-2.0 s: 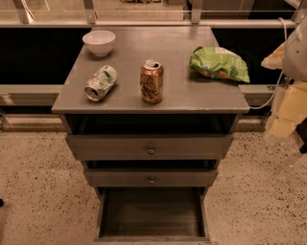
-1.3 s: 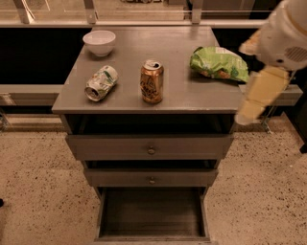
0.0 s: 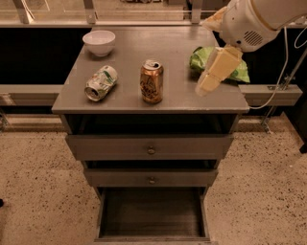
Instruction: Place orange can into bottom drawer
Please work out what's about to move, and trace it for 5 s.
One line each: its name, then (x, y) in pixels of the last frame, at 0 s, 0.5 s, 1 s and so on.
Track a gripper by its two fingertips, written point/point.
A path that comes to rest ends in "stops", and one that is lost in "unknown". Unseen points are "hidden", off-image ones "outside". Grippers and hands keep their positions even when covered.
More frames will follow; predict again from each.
orange can: (152, 82) (152, 82) (152, 82) (152, 82) (153, 81) (151, 80) (143, 81) stops
robot gripper: (199, 93)/(202, 24) (181, 90)/(186, 28) (154, 95)/(160, 41) (140, 101)/(146, 49) (137, 97)/(148, 48) (140, 93)/(155, 46) (145, 92)/(161, 46) (143, 91)/(159, 46) (140, 90)/(156, 45) (134, 89)/(150, 53) (129, 82)/(140, 66)

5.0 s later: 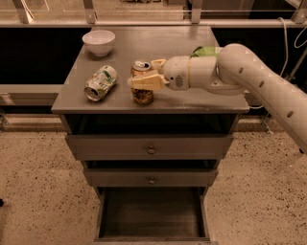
orange can: (142, 82) (152, 91) (171, 113) (163, 142) (153, 168) (163, 171) (193, 184) (202, 190) (211, 195) (207, 208) (203, 221)
robot gripper: (129, 82)/(140, 66) (142, 92)/(149, 74) (160, 121)/(162, 96) (155, 154)/(153, 128) (145, 178)/(143, 154) (154, 180)/(154, 157) (184, 195)/(186, 172) (192, 200)/(194, 178) (200, 204)/(202, 183) (197, 215)/(201, 196) (194, 226)/(199, 209)

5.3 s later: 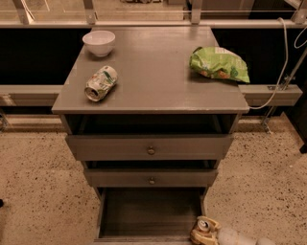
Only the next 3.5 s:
orange can: (200, 230) (198, 224) (193, 215) (187, 209) (187, 209) (189, 213) (189, 215) (189, 216)
robot gripper: (191, 234)/(198, 218) (189, 227)/(195, 212) (185, 218)/(190, 204) (180, 212)/(184, 199) (179, 212)/(184, 199) (179, 222)/(188, 194) (181, 228)/(191, 193) (183, 230)/(192, 195)

